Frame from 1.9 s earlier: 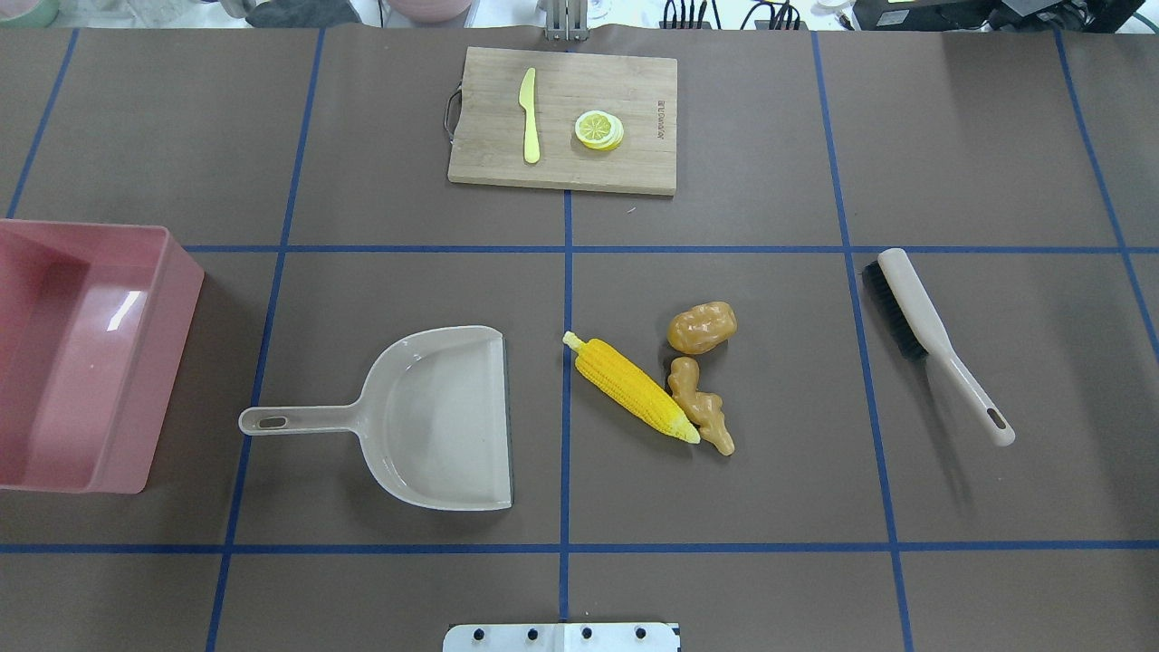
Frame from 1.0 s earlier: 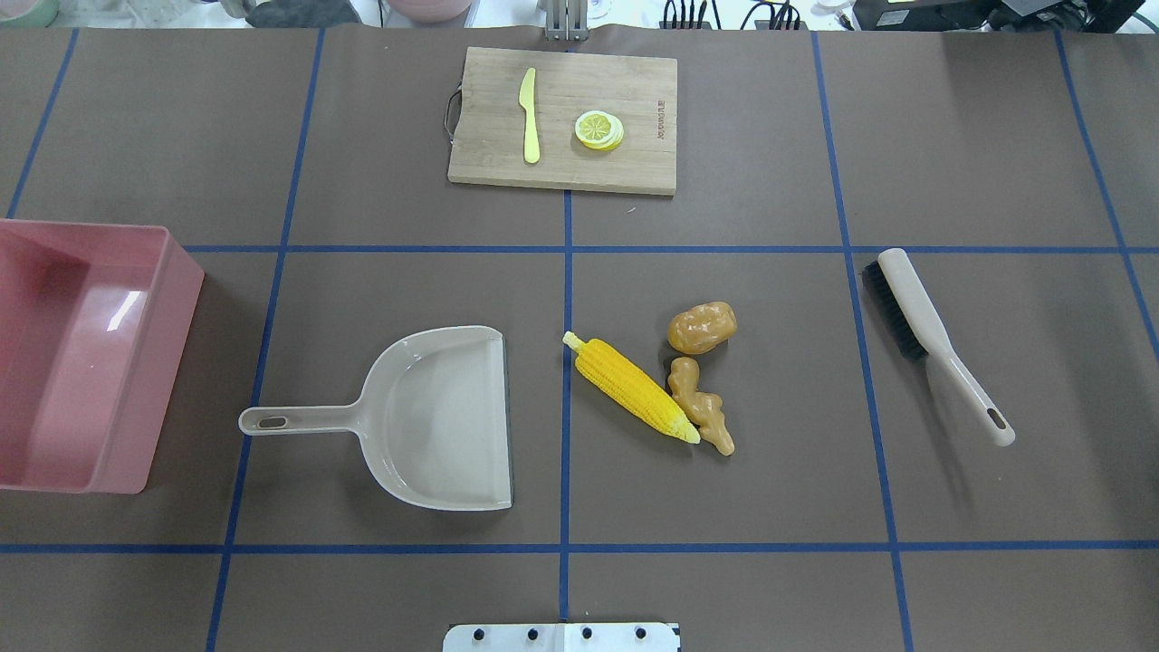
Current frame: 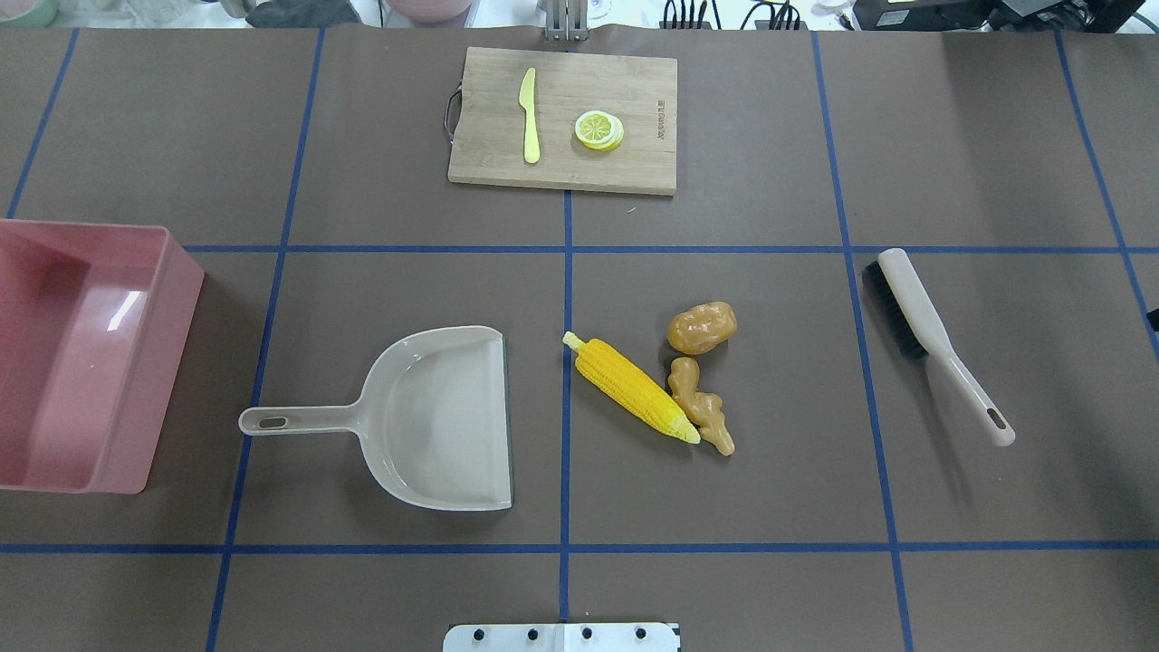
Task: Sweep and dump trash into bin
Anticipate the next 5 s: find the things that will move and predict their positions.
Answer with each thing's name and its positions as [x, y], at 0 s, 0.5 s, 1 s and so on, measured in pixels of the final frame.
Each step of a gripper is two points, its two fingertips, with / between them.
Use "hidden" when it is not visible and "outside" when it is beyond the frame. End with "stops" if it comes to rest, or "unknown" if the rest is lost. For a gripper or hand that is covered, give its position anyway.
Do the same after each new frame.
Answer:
beige brush with black bristles: [929, 335] [929, 335] [929, 335] [929, 335] [930, 331] [935, 309] [941, 288] [940, 264] [912, 234] [896, 203] [910, 185]
robot's left gripper: outside outside outside outside/[16, 200] [129, 231]/[173, 289] [244, 299]/[268, 372] [305, 339]/[310, 414] [314, 362]/[315, 435] [320, 378]/[319, 449] [329, 387]/[328, 456] [332, 412]/[331, 445]
robot's right gripper: [1157, 318]/outside [1037, 367]/[1101, 354] [973, 411]/[1036, 395] [959, 429]/[1016, 412] [972, 431]/[990, 425] [983, 416]/[1002, 411] [988, 383]/[1007, 379] [979, 364]/[997, 361] [928, 331]/[948, 329] [927, 298]/[946, 298] [938, 286]/[956, 288]

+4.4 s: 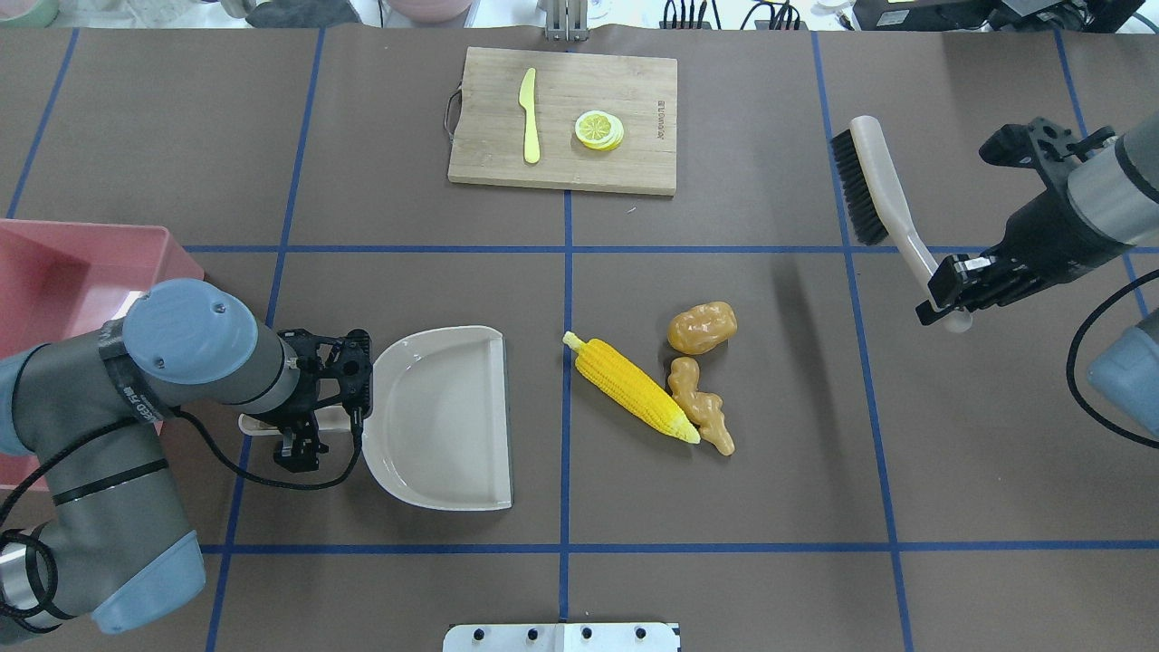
beige dustpan: [409, 418] [409, 420] [405, 418] [379, 400] [389, 371] [412, 356] [458, 339] [473, 340] [482, 349] stops
beige brush with black bristles: [891, 212] [909, 180] [903, 217] [852, 290] [805, 339] [799, 347] [784, 368] [750, 372] [706, 377] [665, 386] [616, 374]
yellow corn cob: [632, 388] [632, 388] [632, 388] [632, 388] [632, 388] [632, 388] [632, 388] [632, 388] [625, 395] [605, 417] [598, 425]
brown potato: [701, 328] [701, 328] [701, 328] [701, 328] [701, 328] [701, 328] [701, 328] [680, 330] [648, 337] [614, 342] [574, 337]
tan ginger root: [701, 406] [701, 406] [701, 406] [701, 406] [701, 406] [701, 406] [701, 406] [701, 406] [685, 403] [670, 406] [645, 399]
robot's left gripper: [327, 385]/[326, 454] [331, 402]/[330, 449] [331, 417]/[330, 450] [302, 402]/[301, 425] [303, 370]/[301, 393] [340, 349]/[339, 371] [371, 338]/[370, 360] [389, 341]/[389, 363] [397, 354]/[397, 376] stops
robot's right gripper: [922, 314]/[941, 313] [938, 278]/[956, 279] [943, 331]/[959, 335] [886, 394]/[904, 397] [816, 438]/[833, 441] [812, 448]/[829, 451] [800, 465]/[818, 467] [763, 471]/[780, 473] [719, 474]/[738, 477] [670, 485]/[689, 488] [614, 473]/[634, 477]

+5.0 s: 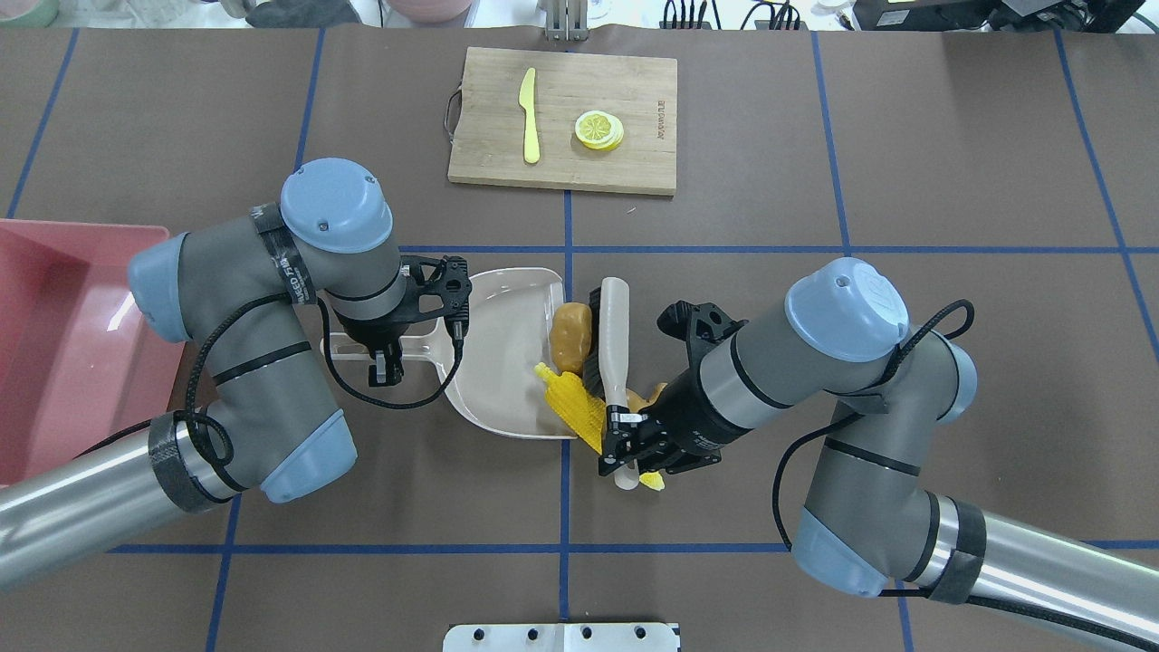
beige dustpan: [484, 351] [485, 351] [487, 351] [489, 351] [489, 353] [489, 355] [489, 357] [490, 358] [492, 358] [497, 352] [504, 335]
beige brush with black bristles: [612, 373] [639, 320] [689, 357] [741, 402] [697, 444] [653, 480] [617, 463] [587, 446] [595, 410] [641, 346] [722, 273]
yellow corn cob: [598, 426] [603, 422] [605, 420] [607, 418] [600, 421] [592, 424] [576, 424] [563, 424] [557, 422] [561, 417] [569, 401]
brown potato: [570, 337] [536, 334] [535, 332] [538, 331] [540, 332] [541, 333] [533, 325] [522, 311] [518, 304] [522, 297] [526, 277]
tan ginger root: [643, 398] [654, 400] [657, 399] [659, 398] [639, 396] [618, 392] [585, 384] [552, 381] [540, 378] [541, 372] [547, 356]
robot's left gripper: [401, 357]/[400, 378] [402, 357]/[401, 378] [404, 356]/[404, 377] [406, 356]/[406, 378] [408, 357]/[408, 378] [408, 360]/[408, 381] [409, 362]/[408, 383] [409, 365]/[409, 386] [411, 364]/[410, 385] [414, 358]/[413, 380] [424, 340]/[422, 362]
robot's right gripper: [609, 471]/[629, 476] [618, 423]/[639, 429] [716, 408]/[737, 416] [745, 498]/[766, 505] [719, 585]/[742, 591] [648, 584]/[672, 590] [601, 566]/[625, 572] [561, 551]/[586, 557] [568, 514]/[593, 522] [613, 443]/[636, 453] [702, 354]/[724, 365]

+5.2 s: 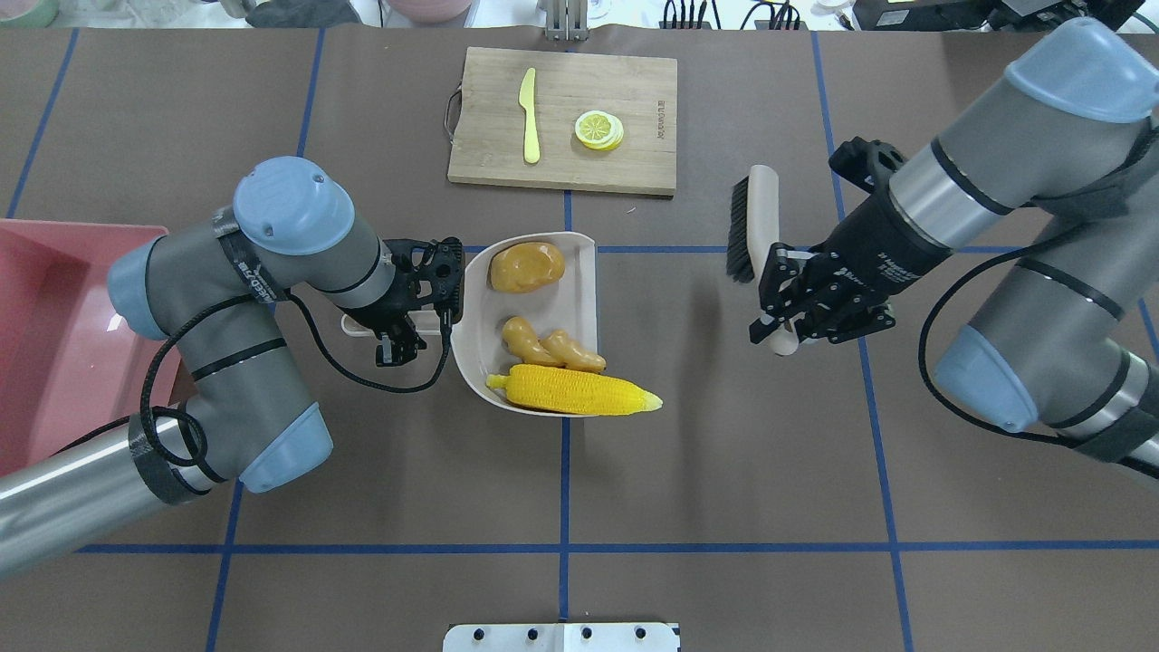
beige dustpan: [505, 324] [446, 235] [302, 115] [114, 54] [34, 88] [5, 138] hidden hidden hidden hidden hidden
beige brush with black bristles: [761, 250] [885, 276] [960, 320] [979, 329] [985, 339] [998, 351] stops
yellow corn cob: [572, 391] [522, 299] [386, 160] [195, 83] [75, 90] [11, 123] hidden hidden hidden [5, 404] [10, 433]
brown potato: [527, 266] [443, 201] [289, 90] [118, 25] hidden hidden hidden hidden hidden hidden hidden
tan ginger root: [551, 346] [498, 257] [359, 124] [167, 46] [51, 50] hidden hidden hidden hidden hidden hidden
robot's left gripper: [424, 327]/[423, 349] [376, 262]/[376, 284] [223, 168]/[226, 190] [7, 135]/[13, 159] outside outside outside outside outside outside outside
robot's right gripper: [752, 337]/[774, 347] [910, 374]/[928, 378] [992, 418]/[1011, 419] [1012, 421]/[1032, 421] [1009, 416]/[1054, 417] [1016, 391]/[1086, 394] [1088, 328]/[1157, 323] outside outside outside outside

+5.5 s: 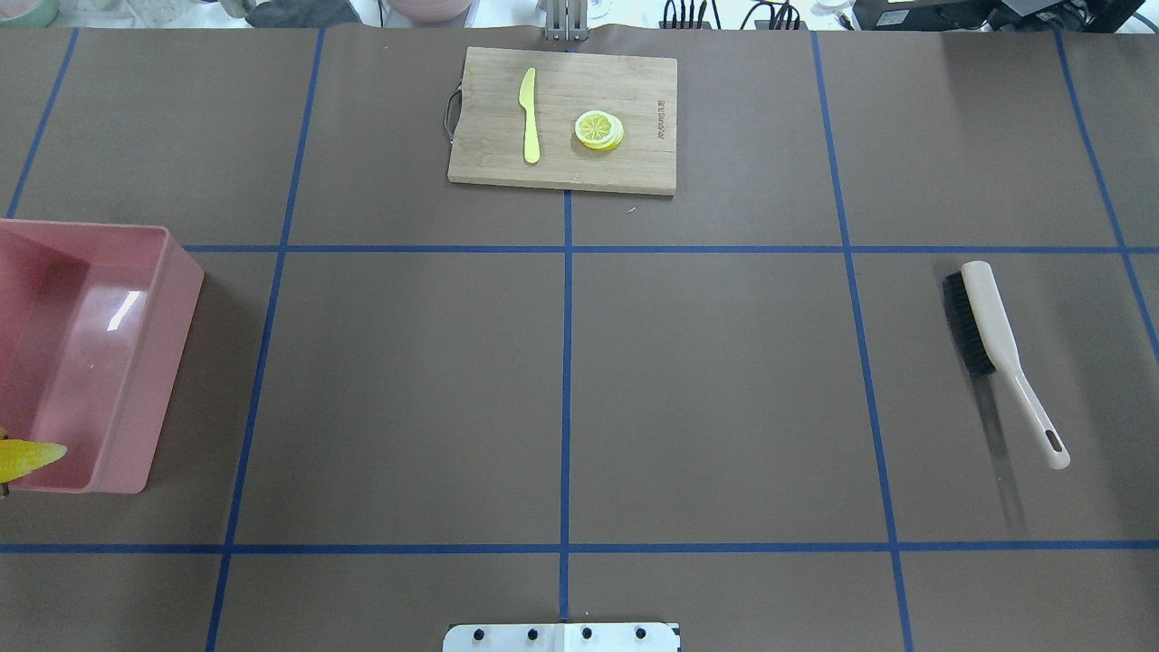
beige dustpan: [2, 475] [5, 445] [4, 453] hidden hidden [16, 298] [33, 192] [72, 147] [174, 203] [288, 314] [351, 382]
yellow corn cob: [14, 458] [45, 389] [89, 324] stops
brown potato: hidden [37, 322] [113, 282] [118, 279] [118, 279] [118, 279] [118, 279] [118, 279] [118, 279] hidden hidden
tan ginger root: [0, 435] [43, 379] [77, 388] [89, 391] stops
robot's left gripper: outside outside outside outside outside outside outside outside [73, 267]/[78, 291] [203, 342]/[201, 366] [266, 402]/[261, 427]

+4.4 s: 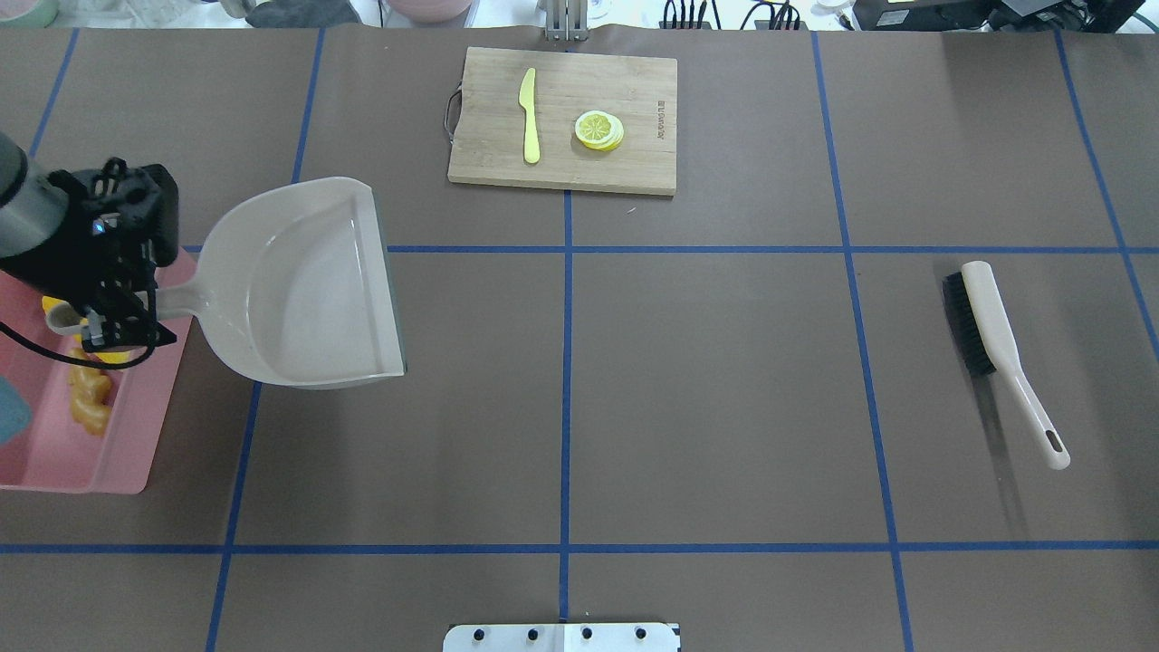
beige dustpan: [266, 290] [340, 370] [378, 410] [393, 415] [393, 412] [374, 376] [379, 354] [385, 332] stops
robot's left gripper: [175, 324]/[175, 348] [252, 388]/[248, 413] [298, 415]/[294, 439] [316, 421]/[313, 444] [318, 415]/[313, 438] [296, 376]/[292, 398] [302, 343]/[298, 365] [309, 329]/[306, 352] [309, 299]/[301, 353] [280, 261]/[273, 326] [175, 178]/[182, 245]

